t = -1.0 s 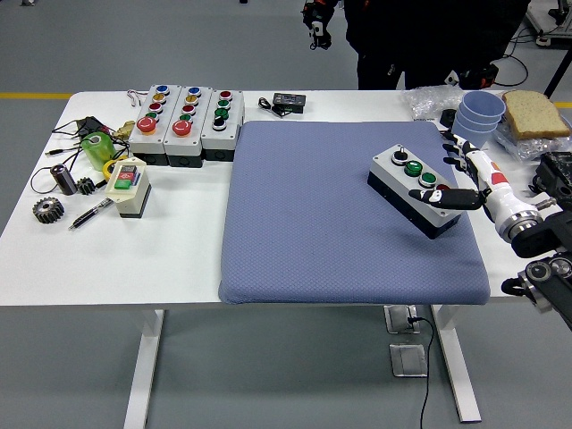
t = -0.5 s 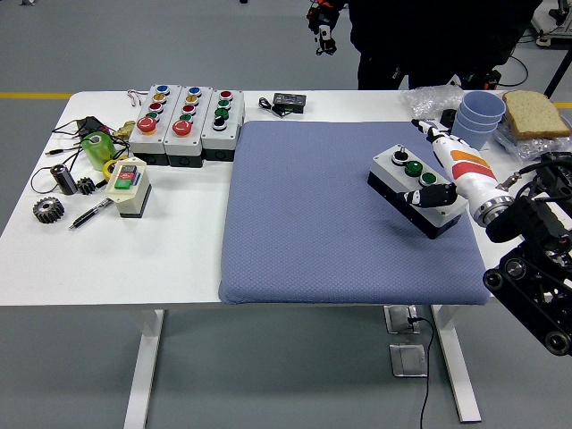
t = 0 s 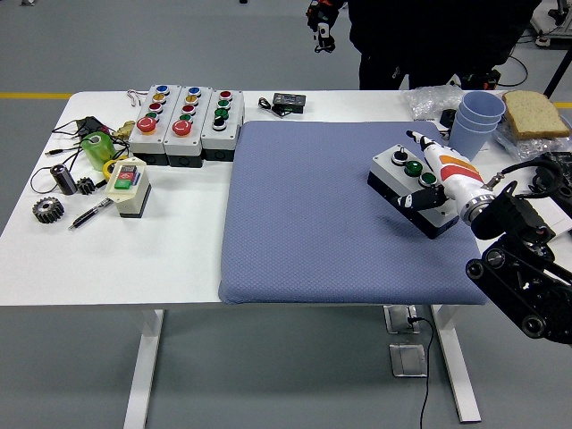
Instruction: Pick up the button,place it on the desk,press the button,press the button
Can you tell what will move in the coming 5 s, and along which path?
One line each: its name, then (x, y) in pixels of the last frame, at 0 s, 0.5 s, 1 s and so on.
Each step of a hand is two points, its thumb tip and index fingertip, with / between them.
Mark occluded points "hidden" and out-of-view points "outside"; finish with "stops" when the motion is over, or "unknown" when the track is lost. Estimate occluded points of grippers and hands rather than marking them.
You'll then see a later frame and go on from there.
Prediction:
grey four-button control box: (416, 190) (417, 189) (419, 188) (427, 162) (363, 182) (328, 206) (328, 224) (332, 227) stops
right robot hand: (399, 202)/(408, 133) (415, 206)/(430, 145) (426, 216)/(441, 162) (434, 194)/(452, 138) (384, 212)/(374, 152) (350, 232)/(334, 173) (345, 245)/(334, 191) (344, 244)/(333, 183) (344, 213)/(342, 137) (356, 240)/(359, 190) (364, 252)/(366, 211)

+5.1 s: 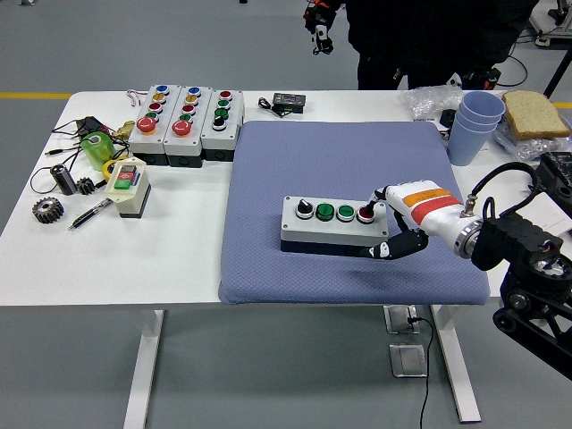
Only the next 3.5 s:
right robot hand: (365, 253)/(366, 212) (351, 238)/(357, 194) (335, 248)/(341, 207) (337, 238)/(345, 194) (360, 171)/(371, 127) (424, 109)/(432, 78) (495, 105)/(485, 109) (516, 105)/(503, 112)
gloved human hand on the left: (329, 50)/(315, 53) (328, 50)/(314, 53) (326, 51)/(312, 54) (326, 53)/(312, 55) outside outside (309, 184)/(271, 233) (304, 192)/(291, 242)
gloved human hand on the right: (451, 78)/(461, 90) (452, 78)/(462, 90) (452, 78)/(462, 90) (444, 78)/(455, 91) (434, 80)/(446, 91) outside outside outside

